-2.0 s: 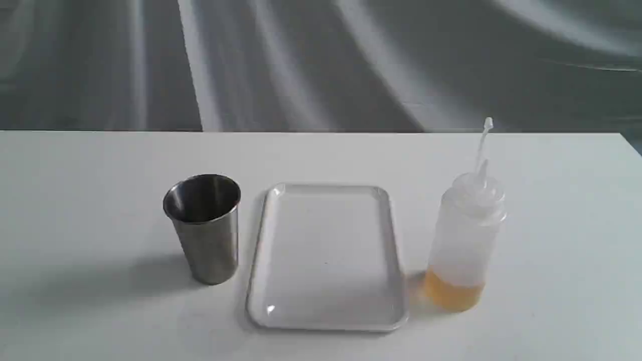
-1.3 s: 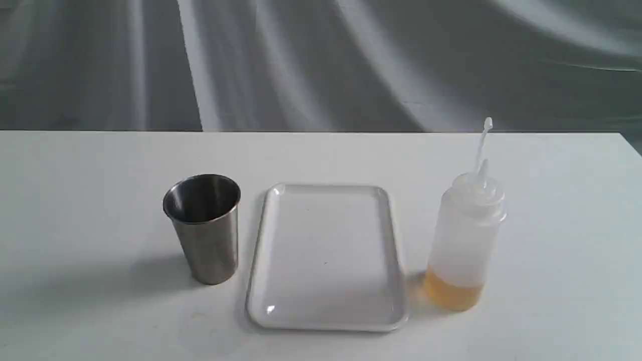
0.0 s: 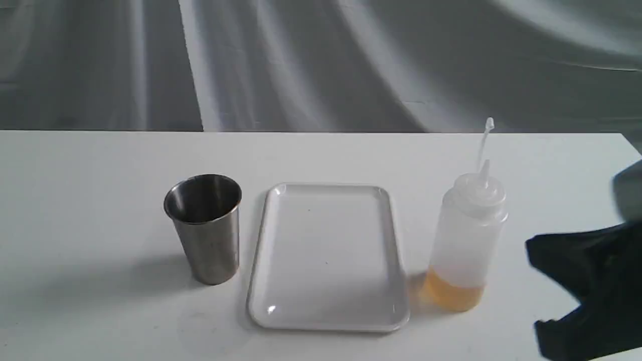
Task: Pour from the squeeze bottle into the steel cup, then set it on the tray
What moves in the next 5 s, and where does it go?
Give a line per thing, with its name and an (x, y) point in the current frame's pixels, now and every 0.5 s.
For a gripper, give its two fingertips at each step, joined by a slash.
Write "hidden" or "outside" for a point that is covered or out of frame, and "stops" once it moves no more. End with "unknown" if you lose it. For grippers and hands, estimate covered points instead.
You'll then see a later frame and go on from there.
translucent squeeze bottle with amber liquid: (466, 238) (466, 238) (466, 238) (466, 238) (466, 238) (466, 238) (466, 237) (464, 234) (461, 225) (469, 220) (487, 161)
robot's right gripper: (550, 237)/(550, 237) (505, 345)/(505, 345) (520, 307)/(520, 307) (507, 304)/(533, 299) (465, 311)/(548, 291) (437, 289)/(515, 271) (418, 255)/(492, 242) (413, 250)/(483, 238) (422, 248)/(474, 239) (425, 228)/(480, 221) (456, 218)/(511, 198)

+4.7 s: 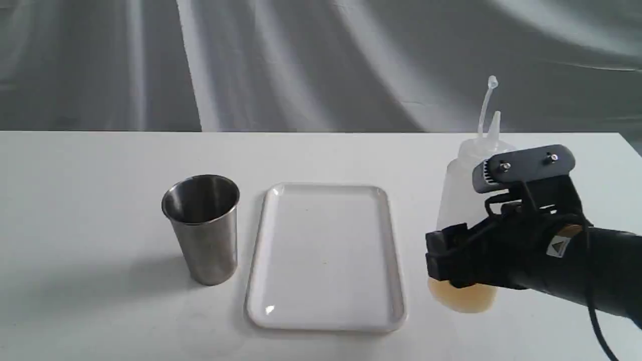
translucent squeeze bottle with amber liquid: (475, 220) (495, 123) (428, 111) (341, 121) (288, 126) (285, 125) (281, 131) (285, 140) (288, 137) (284, 118) (290, 113)
robot's right gripper: (432, 241)/(487, 229) (468, 154)/(525, 126) (385, 114)/(431, 70) (309, 128)/(338, 76) (297, 164)/(315, 111) (302, 157)/(315, 103) (296, 167)/(302, 113) (304, 165)/(308, 112) (304, 165)/(308, 111) (303, 141)/(297, 87) (314, 132)/(296, 80)

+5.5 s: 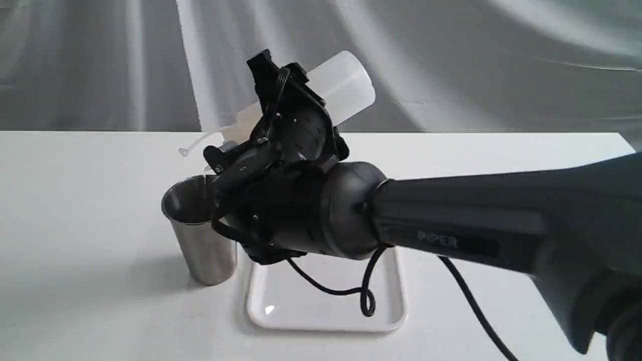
translucent squeeze bottle with amber liquid: (297, 106) (296, 102) (297, 102) (298, 101) (298, 101) (298, 101) (296, 102) (293, 102) (287, 104) (282, 110) (287, 94)
robot's right gripper: (325, 123)/(296, 75) (324, 117)/(293, 69) (325, 116)/(291, 70) (326, 115)/(291, 71) (327, 115)/(291, 71) (327, 115)/(290, 71) (324, 116)/(293, 70) (316, 119)/(301, 66) (312, 122)/(308, 68) (294, 134)/(297, 81) (286, 123)/(311, 72)

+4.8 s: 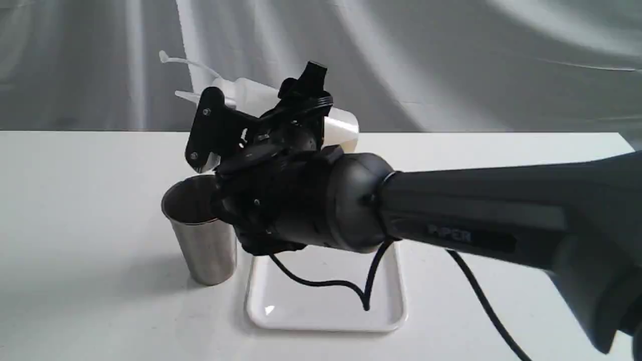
translucent squeeze bottle with amber liquid: (282, 115) (292, 73) hidden (391, 108) (343, 116) (324, 172) (323, 191) (325, 197) (327, 200) (329, 204) (329, 205)
robot's right gripper: (288, 143)/(308, 92) (287, 96)/(328, 48) (322, 89)/(379, 48) (359, 153)/(418, 129) (307, 154)/(356, 122) (291, 207)/(335, 181) (298, 221)/(341, 198) (293, 208)/(335, 187) (301, 220)/(342, 199) (306, 228)/(346, 207) (306, 228)/(346, 207)

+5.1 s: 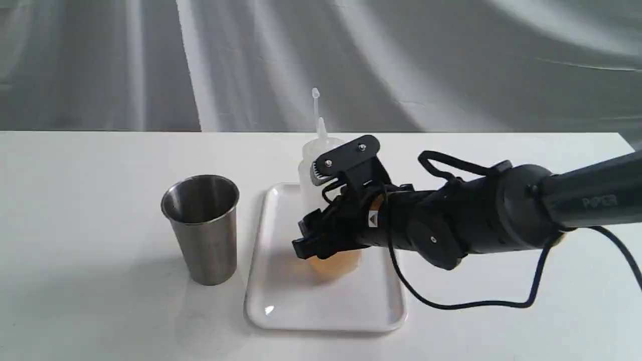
robot's right gripper: (306, 228)/(346, 207) (296, 223)/(356, 191) (310, 176)/(377, 140) (404, 158)/(494, 110) (639, 196)/outside outside outside outside outside stops

